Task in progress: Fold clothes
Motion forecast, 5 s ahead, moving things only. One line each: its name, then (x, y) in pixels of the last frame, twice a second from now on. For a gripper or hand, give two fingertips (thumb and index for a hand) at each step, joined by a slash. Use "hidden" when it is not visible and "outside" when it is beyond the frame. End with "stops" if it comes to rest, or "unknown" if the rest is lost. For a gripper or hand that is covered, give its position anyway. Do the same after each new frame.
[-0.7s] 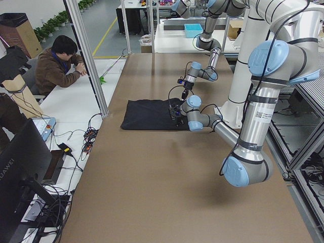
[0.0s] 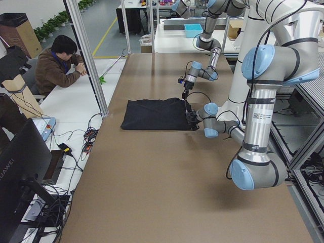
black garment: (157, 115) (157, 115) (157, 115) (160, 113) (162, 112) (169, 109) (166, 110) (163, 110) (160, 110) stops
left gripper: (193, 131)/(198, 128) (194, 133)/(199, 130) (196, 134)/(200, 132) (197, 126)/(201, 124) (199, 118)/(201, 117) (202, 110)/(204, 109) (192, 108)/(194, 107) (181, 107)/(183, 106) (170, 105)/(172, 104) (168, 108)/(170, 107) (166, 110)/(168, 109)
right gripper: (182, 100)/(184, 98) (183, 100)/(184, 99) (183, 100)/(184, 99) (186, 97)/(187, 96) (188, 93)/(190, 93) (197, 92)/(199, 92) (188, 91)/(190, 90) (179, 89)/(180, 89) (170, 88)/(171, 88) (166, 91)/(167, 90) (162, 93)/(163, 92)

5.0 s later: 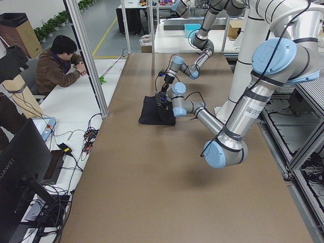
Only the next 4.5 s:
left gripper: (166, 110)/(168, 109) (161, 110)/(165, 109) (156, 114)/(160, 112) (151, 118)/(156, 116) (148, 122)/(153, 120) (148, 125)/(152, 123) (147, 129)/(152, 127) (144, 132)/(148, 130) (137, 136)/(141, 134) (122, 161)/(126, 159)
right gripper: (161, 93)/(163, 93) (159, 94)/(161, 93) (162, 93)/(165, 92) (167, 94)/(170, 93) (165, 97)/(168, 96) (155, 98)/(158, 96) (144, 98)/(147, 96) (138, 93)/(140, 91) (135, 84)/(138, 81) (143, 69)/(146, 67)
human hand on the left: (82, 63)/(86, 71) (82, 63)/(86, 71) (83, 64)/(86, 71) (81, 59)/(84, 63) (77, 51)/(80, 51) (76, 51)/(76, 50) (74, 52)/(72, 50) (73, 50)/(72, 48) (74, 48)/(75, 44) (74, 52)/(77, 51)
human hand on the right: (84, 64)/(85, 74) (84, 64)/(85, 74) (84, 64)/(85, 74) (82, 60)/(84, 66) (79, 53)/(81, 51) (78, 52)/(78, 51) (76, 52)/(75, 51) (76, 51)/(74, 49) (77, 50)/(77, 46) (76, 52)/(79, 51)

